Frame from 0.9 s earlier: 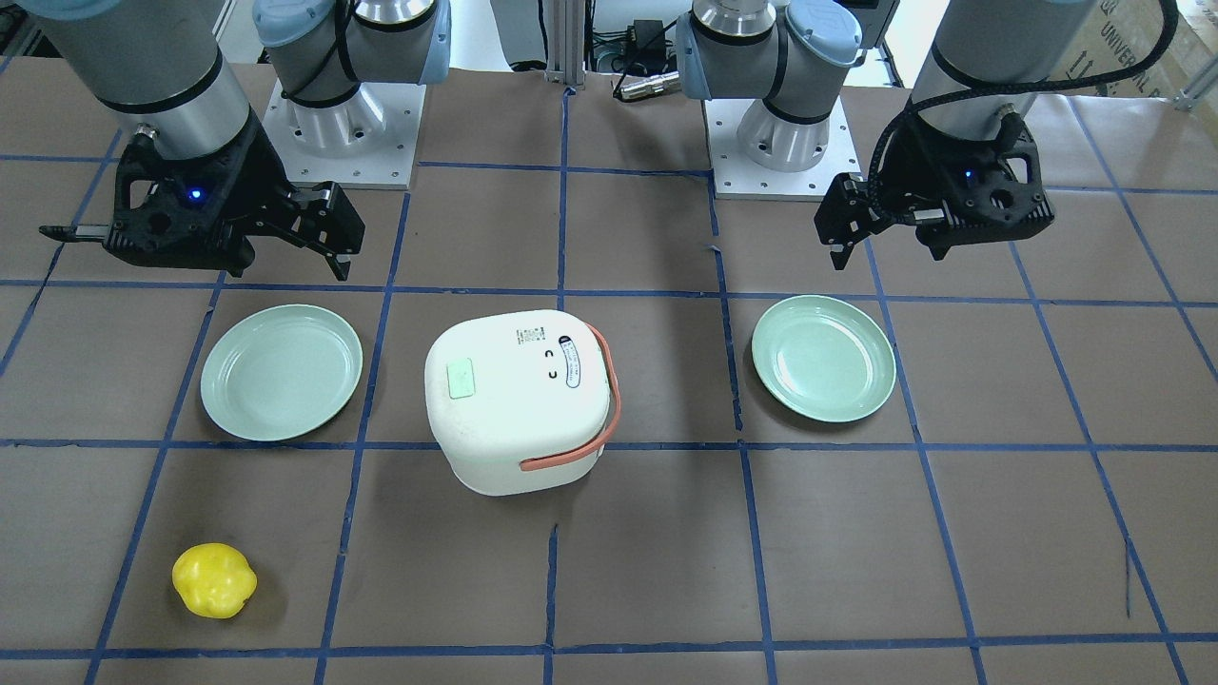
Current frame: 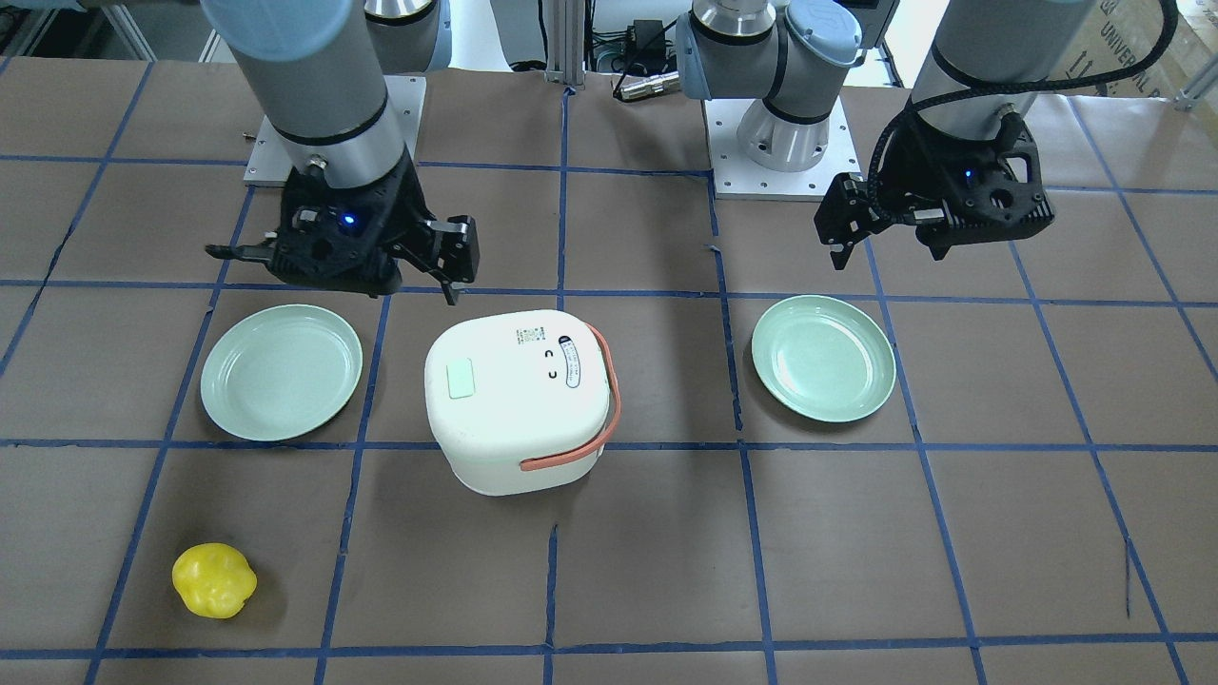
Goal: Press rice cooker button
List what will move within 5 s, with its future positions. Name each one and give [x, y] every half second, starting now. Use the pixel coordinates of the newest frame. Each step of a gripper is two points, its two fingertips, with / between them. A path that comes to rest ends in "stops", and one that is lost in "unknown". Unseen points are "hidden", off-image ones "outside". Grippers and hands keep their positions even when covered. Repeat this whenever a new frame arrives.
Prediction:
robot's right gripper: [441, 292]/[359, 281] [469, 354]/[456, 353] [454, 374]/[444, 373] [455, 380]/[448, 380] [454, 382]/[451, 382] [453, 382]/[448, 382] [463, 344]/[432, 342] [419, 286]/[313, 282] [354, 248]/[249, 246] [343, 251]/[242, 247] [307, 266]/[204, 262]

